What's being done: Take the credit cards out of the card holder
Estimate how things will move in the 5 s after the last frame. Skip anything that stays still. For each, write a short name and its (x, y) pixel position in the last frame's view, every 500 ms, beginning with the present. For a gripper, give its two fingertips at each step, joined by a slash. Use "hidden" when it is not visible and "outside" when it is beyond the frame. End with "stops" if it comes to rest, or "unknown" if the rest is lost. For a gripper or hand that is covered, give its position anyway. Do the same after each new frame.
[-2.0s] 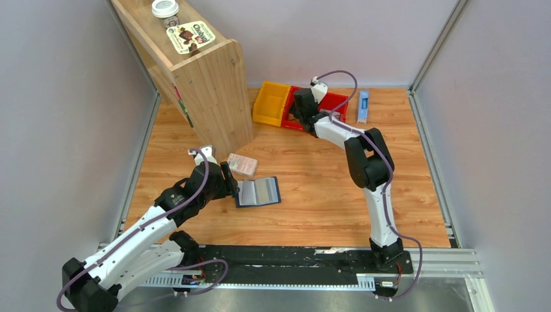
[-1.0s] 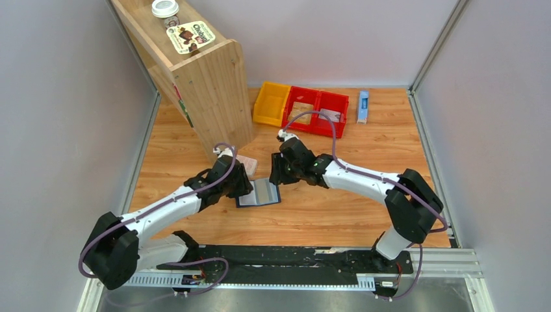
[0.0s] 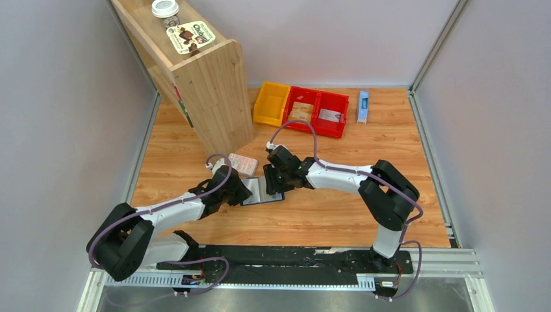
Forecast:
robot's left gripper: (249, 196)/(251, 194) (251, 196)/(253, 195) (249, 197)/(252, 196) (241, 200)/(244, 199) (244, 198)/(247, 197) (240, 205)/(243, 203) (233, 208)/(238, 205) (229, 208)/(234, 205) (237, 201)/(242, 198) (250, 191)/(255, 188) (249, 195)/(258, 190)
robot's right gripper: (268, 192)/(277, 189) (262, 191)/(274, 188) (260, 187)/(275, 183) (261, 186)/(274, 182) (257, 187)/(269, 183) (244, 191)/(257, 187) (239, 197)/(253, 194) (237, 198)/(251, 196) (240, 184)/(254, 182) (264, 175)/(269, 174) (267, 182)/(270, 182)

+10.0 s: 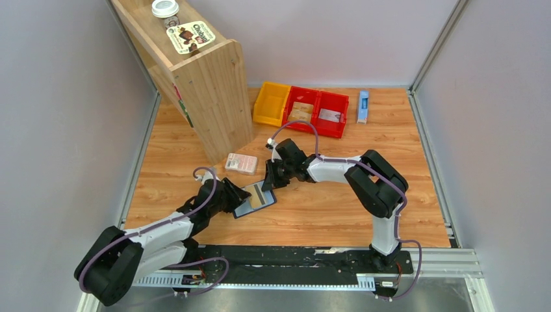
first gold credit card: (256, 196) (256, 196) (255, 195) (253, 196) (250, 200) (250, 200) (250, 200) (250, 200) (250, 200) (243, 201) (233, 191)
robot's left gripper: (245, 198)/(250, 194) (249, 195)/(251, 193) (249, 192)/(250, 191) (249, 192)/(249, 192) (243, 200)/(243, 200) (243, 201)/(243, 201) (243, 200)/(243, 200) (242, 202)/(246, 197) (245, 199)/(245, 199) (238, 198)/(238, 198) (229, 188)/(229, 188)
robot's right gripper: (263, 190)/(264, 189) (263, 189)/(264, 189) (263, 189)/(264, 189) (263, 189)/(264, 189) (263, 189)/(264, 188) (260, 187)/(265, 186) (256, 193)/(259, 192) (257, 193)/(258, 193) (257, 193)/(258, 193) (258, 191)/(259, 191) (255, 176)/(268, 175)

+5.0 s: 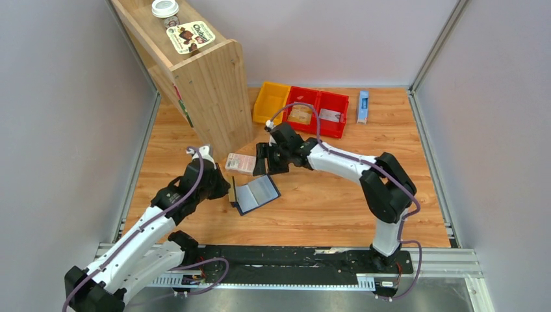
first gold credit card: (232, 190) (247, 174) hidden hidden (272, 160) (289, 137) (302, 117) stops
robot's left gripper: (229, 185)/(229, 185) (242, 176)/(242, 176) (249, 167)/(249, 167) (253, 169)/(253, 169) (245, 169)/(257, 177) (227, 172)/(244, 172) (233, 179)/(250, 175) (230, 184)/(247, 179) (236, 184)/(252, 179) (242, 191)/(255, 186) (239, 197)/(248, 193)
robot's right gripper: (255, 173)/(269, 172) (254, 153)/(276, 157) (247, 160)/(265, 165) (253, 161)/(256, 163) (263, 164)/(263, 164) (307, 123)/(307, 123) (303, 104)/(303, 104) (300, 104)/(305, 107) (300, 103)/(318, 107) (277, 166)/(286, 164) (265, 192)/(272, 189)

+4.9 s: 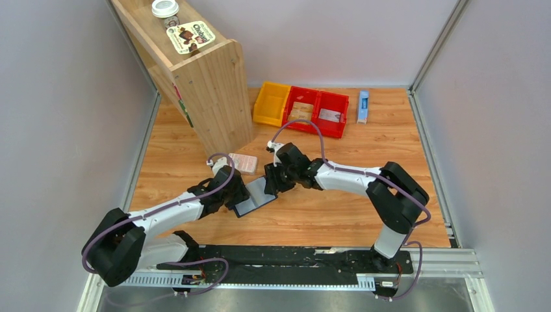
dark blue card holder: (254, 196) (254, 197) (253, 198) (251, 200) (243, 203) (241, 203) (242, 203) (252, 197) (262, 189) (268, 185) (273, 184)
robot's left gripper: (239, 197)/(248, 193) (240, 197)/(248, 193) (241, 196)/(249, 192) (235, 198)/(243, 193) (226, 206)/(235, 201) (227, 206)/(233, 202) (228, 205)/(234, 202) (235, 202)/(240, 199) (246, 191)/(256, 187) (243, 191)/(249, 188) (249, 189)/(252, 187)
robot's right gripper: (265, 192)/(273, 189) (260, 194)/(267, 191) (258, 197)/(265, 194) (256, 198)/(263, 195) (254, 197)/(262, 193) (253, 201)/(260, 198) (247, 203)/(251, 200) (255, 192)/(255, 192) (275, 180)/(276, 180) (278, 180)/(282, 179) (278, 175)/(292, 171)

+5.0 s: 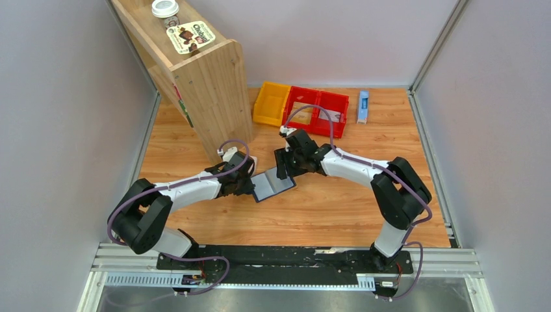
second gold credit card: (279, 180) (279, 180) (279, 180) (276, 182) (272, 183) (269, 185) (269, 185) stops
robot's left gripper: (249, 189)/(252, 187) (249, 189)/(252, 187) (249, 189)/(253, 187) (249, 189)/(253, 187) (249, 189)/(253, 187) (240, 195)/(250, 190) (240, 184)/(250, 180) (256, 188)/(264, 183) (259, 187)/(264, 183) stops
robot's right gripper: (278, 175)/(292, 171) (277, 180)/(286, 177) (273, 183)/(282, 179) (268, 183)/(279, 180) (262, 184)/(278, 179) (269, 177)/(280, 173) (268, 177)/(272, 176) stops

